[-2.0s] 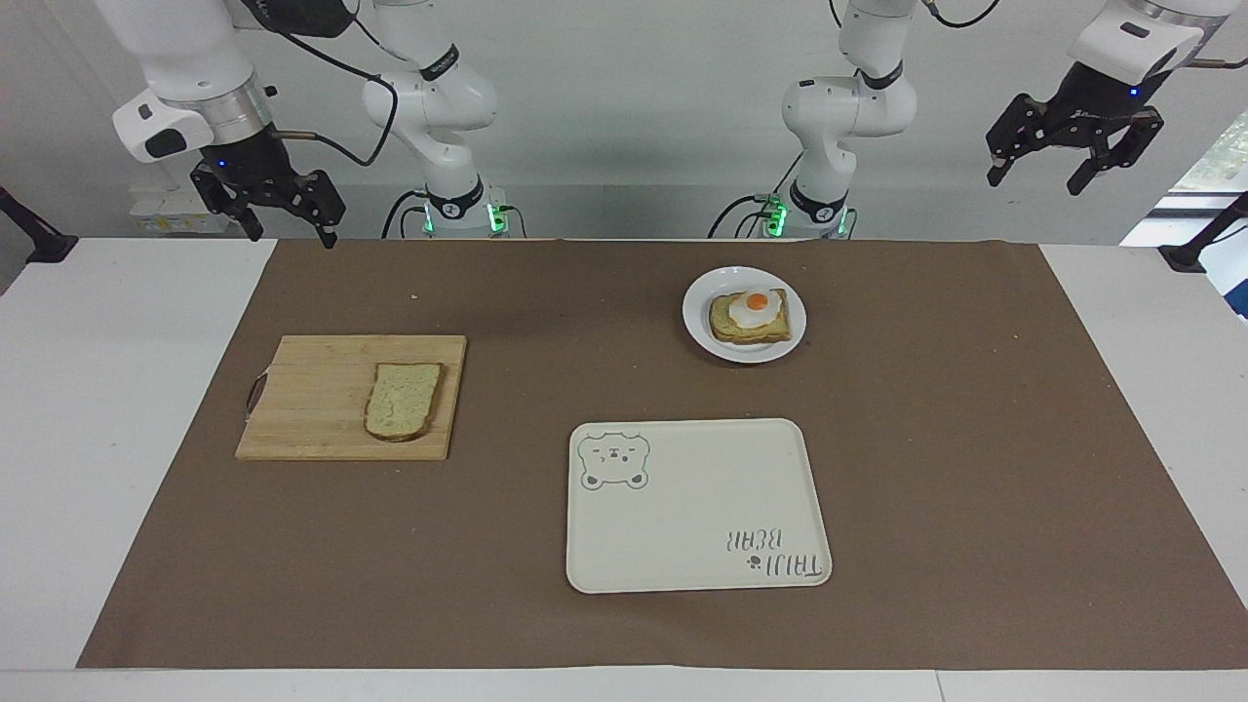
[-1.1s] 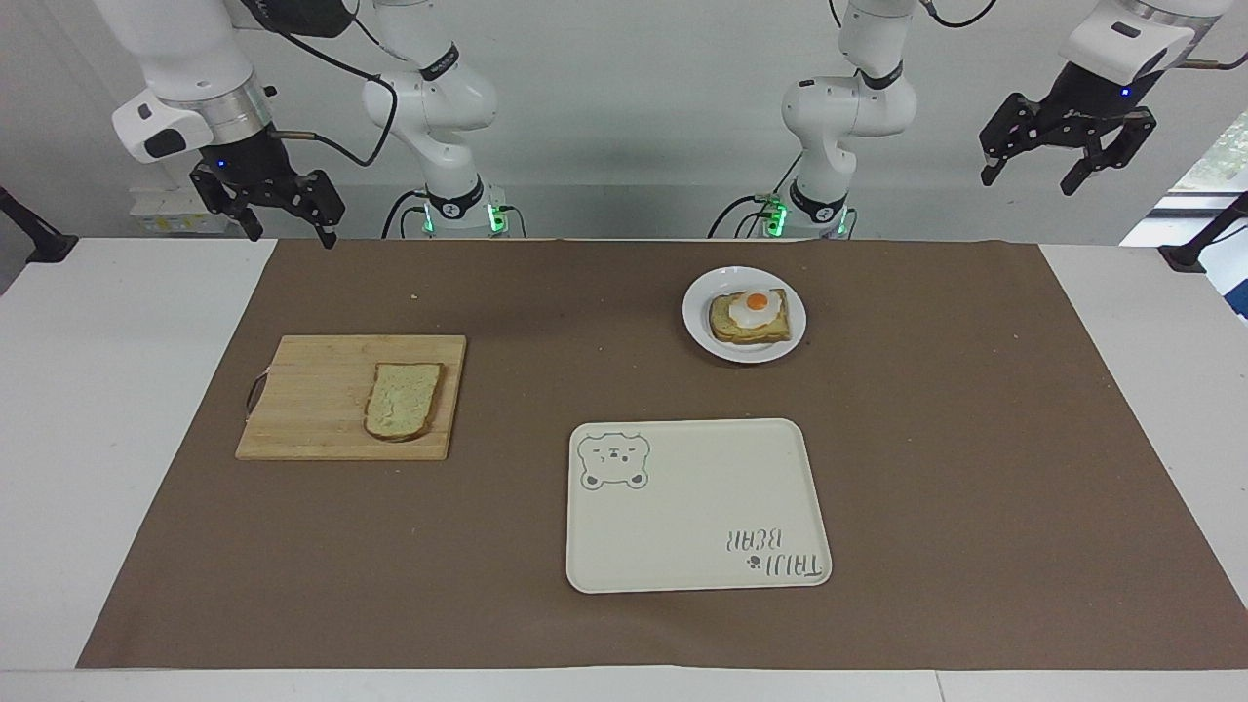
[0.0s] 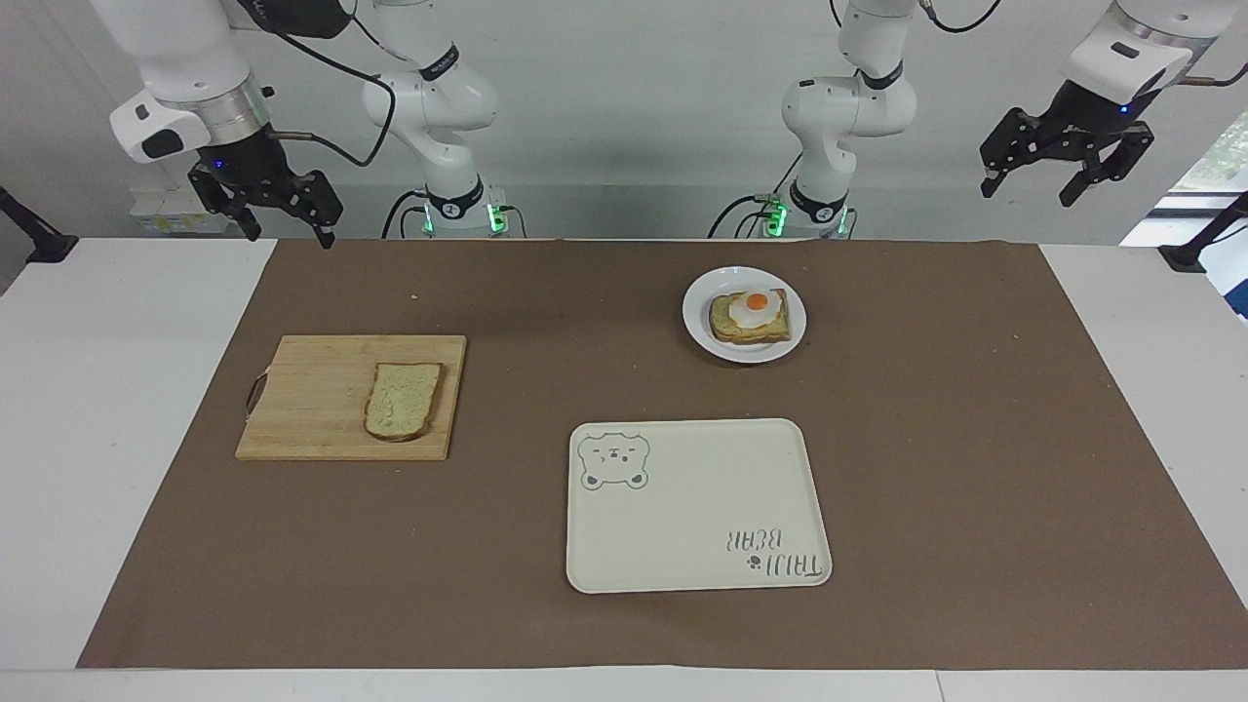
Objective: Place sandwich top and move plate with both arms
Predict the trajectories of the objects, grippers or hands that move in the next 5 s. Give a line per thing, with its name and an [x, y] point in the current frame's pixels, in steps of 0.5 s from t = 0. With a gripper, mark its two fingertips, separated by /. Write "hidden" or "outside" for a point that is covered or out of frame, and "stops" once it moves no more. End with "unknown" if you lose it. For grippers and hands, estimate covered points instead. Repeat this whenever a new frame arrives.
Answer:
robot's right gripper: [257, 236]/[326, 243] [258, 236]/[326, 243] [258, 236]/[326, 243] [258, 236]/[327, 244] [261, 241]/[329, 248] [277, 276]/[343, 281] [302, 316]/[363, 320] [308, 379]/[365, 382] [324, 404]/[377, 407] [332, 406]/[384, 409] [343, 413]/[394, 415]

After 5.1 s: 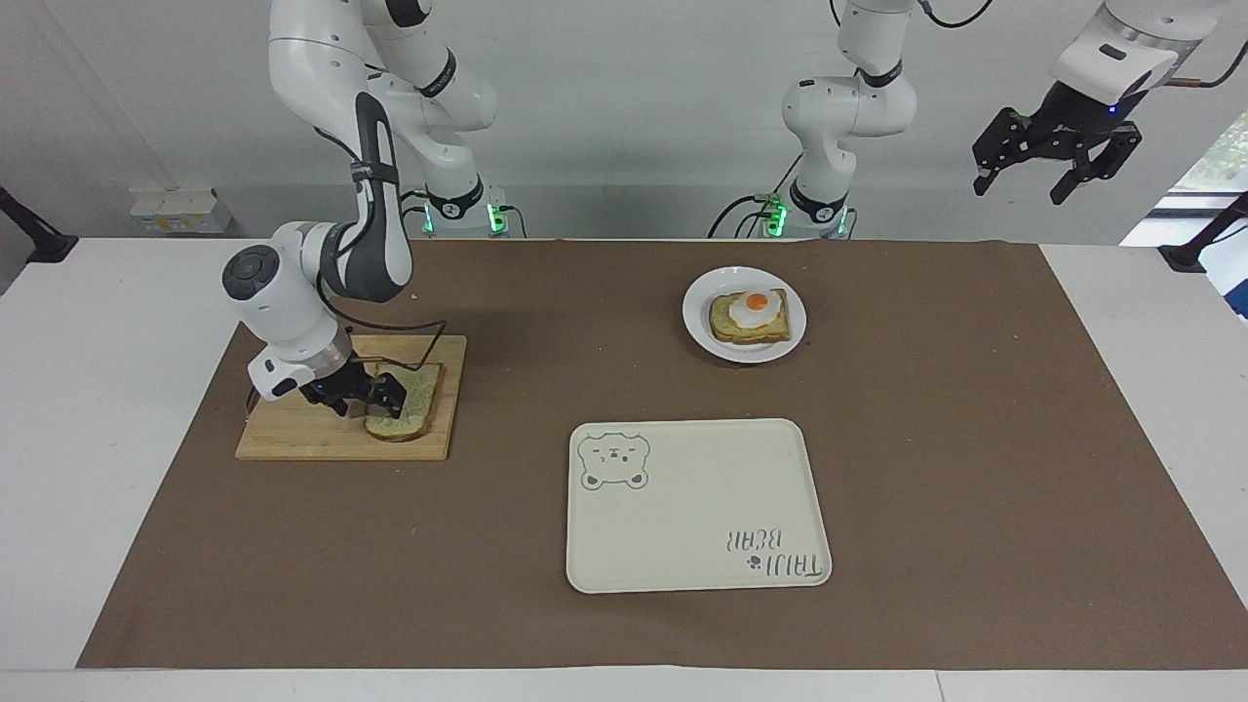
plain bread slice: [404, 400] [404, 400] [404, 402] [403, 400] [399, 383] [403, 339] [440, 301] [510, 292] [609, 294] [711, 295] [751, 301]
robot's right gripper: [345, 413]/[395, 415] [366, 417]/[390, 417] [372, 417]/[380, 417] [373, 417]/[378, 417] [363, 392]/[369, 392] [361, 349]/[367, 348] [397, 309]/[403, 307] [475, 306]/[480, 304] [576, 300]/[581, 299] [682, 303]/[688, 302] [728, 307]/[733, 305]

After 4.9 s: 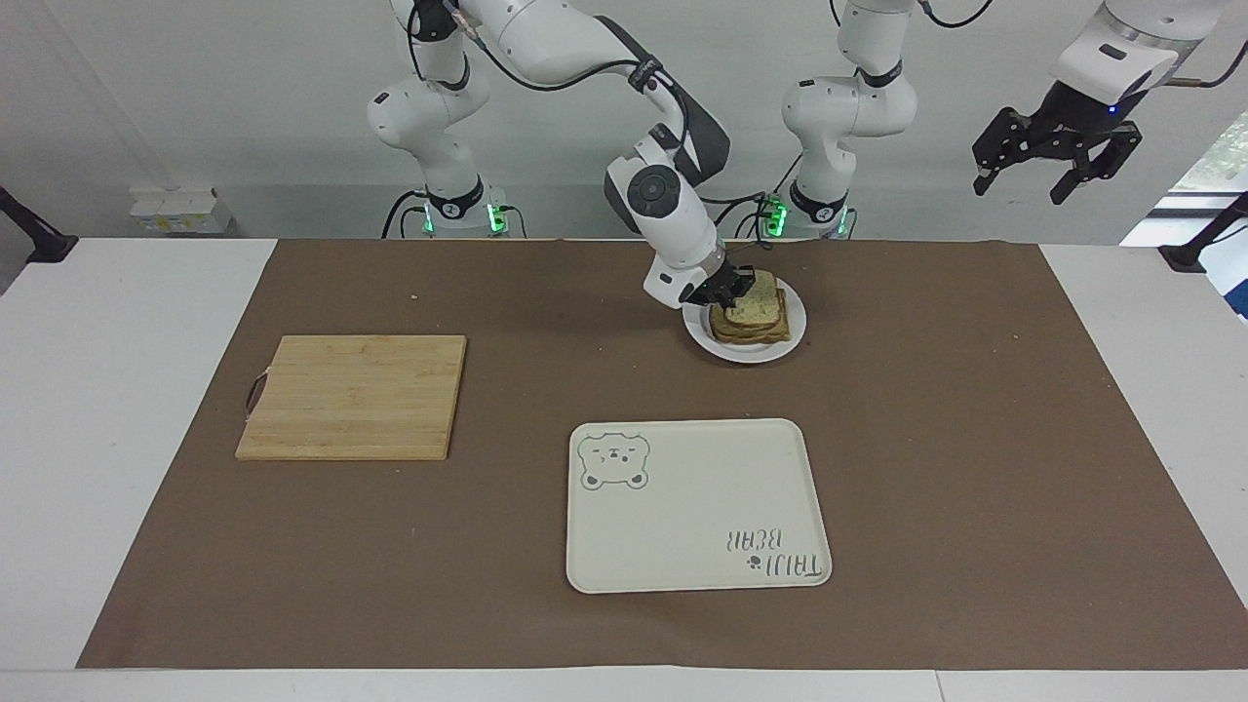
robot's left gripper: [983, 190]/[1054, 197] [983, 190]/[1054, 197] [983, 190]/[1054, 197] [982, 189]/[1053, 196] [971, 188]/[1042, 197] [941, 190]/[1005, 209] [891, 235]/[938, 261] [830, 284]/[860, 313] [816, 297]/[836, 325] [800, 314]/[809, 329] [795, 315]/[797, 318]
robot's right gripper: [726, 307]/[731, 306] [725, 312]/[730, 310] [728, 320]/[733, 318] [719, 321]/[732, 318] [699, 330]/[746, 313] [671, 346]/[721, 329] [580, 321]/[633, 311] [521, 298]/[573, 294] [458, 292]/[509, 297] [403, 297]/[453, 308] [349, 303]/[400, 320]

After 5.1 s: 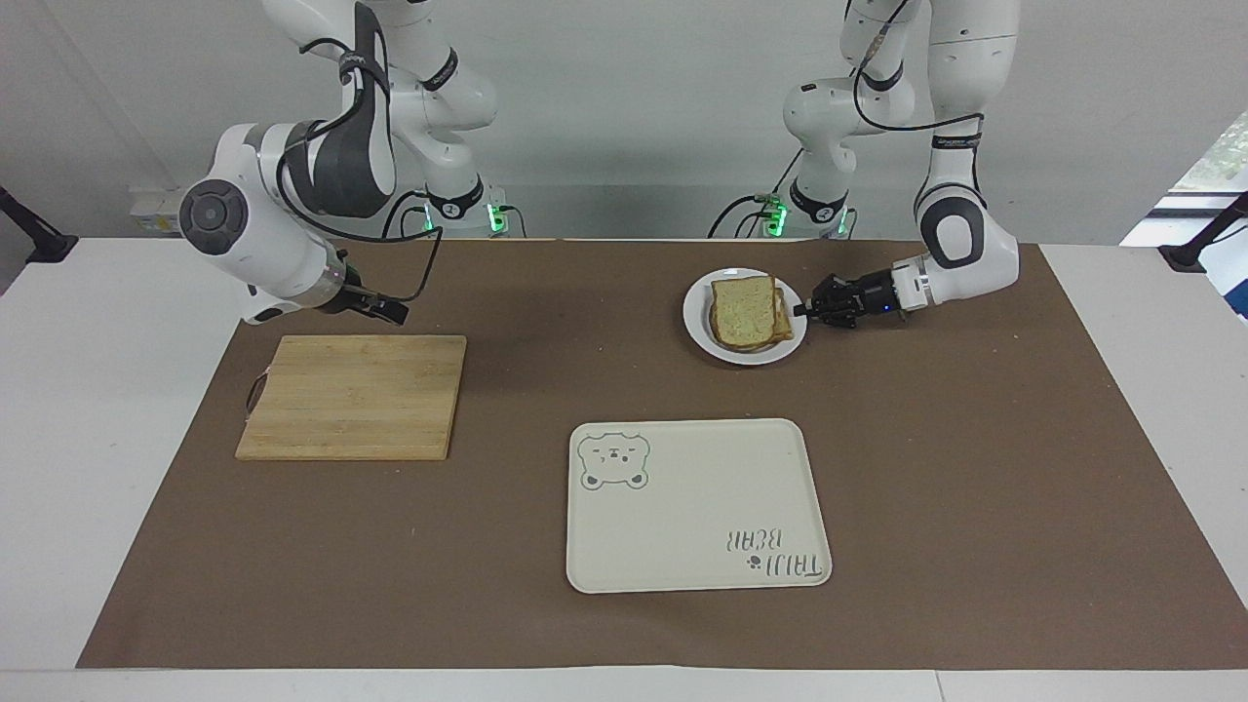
plain bread slice: [743, 314] [737, 305] [747, 344] [697, 423] [690, 476] [691, 492] stops
white round plate: [745, 316] [741, 311] [749, 349] [699, 427] [693, 480] [696, 495] stops
toast with fried egg: [753, 316] [747, 311] [758, 349] [712, 422] [707, 473] [707, 488] stops
robot's left gripper: [794, 315]/[796, 317] [792, 310]/[793, 311] [812, 338]/[813, 339] [759, 414]/[760, 415] [761, 464]/[762, 464] [755, 469]/[756, 470] [760, 475]/[773, 484] [802, 466]/[840, 480] [912, 400]/[977, 417] [964, 296]/[1040, 309] [973, 237]/[1051, 251]
robot's right gripper: [347, 303]/[398, 320] [329, 301]/[384, 318] [305, 296]/[363, 313] [275, 286]/[339, 298] [247, 240]/[315, 252] [254, 220]/[324, 227] [260, 221]/[330, 227] [252, 226]/[325, 229] stops

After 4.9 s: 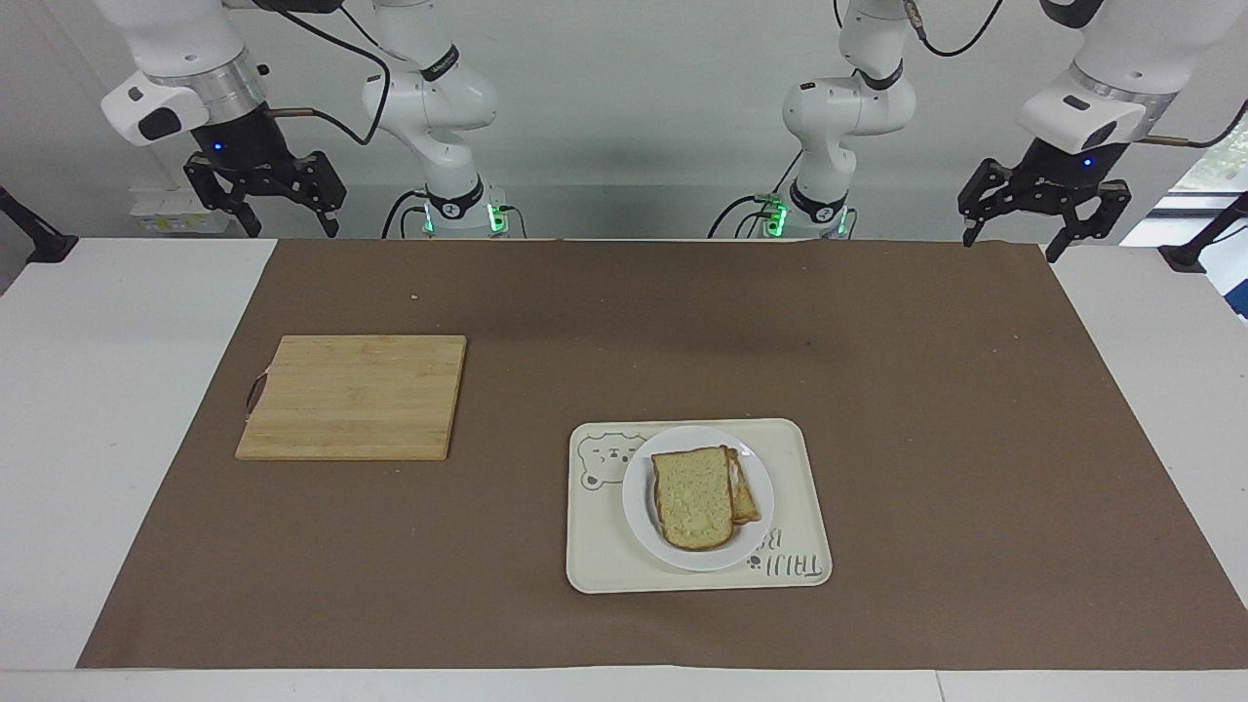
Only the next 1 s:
robot's left gripper: [971, 244]/[1049, 257] [977, 218]/[1055, 230] [975, 219]/[1052, 227]

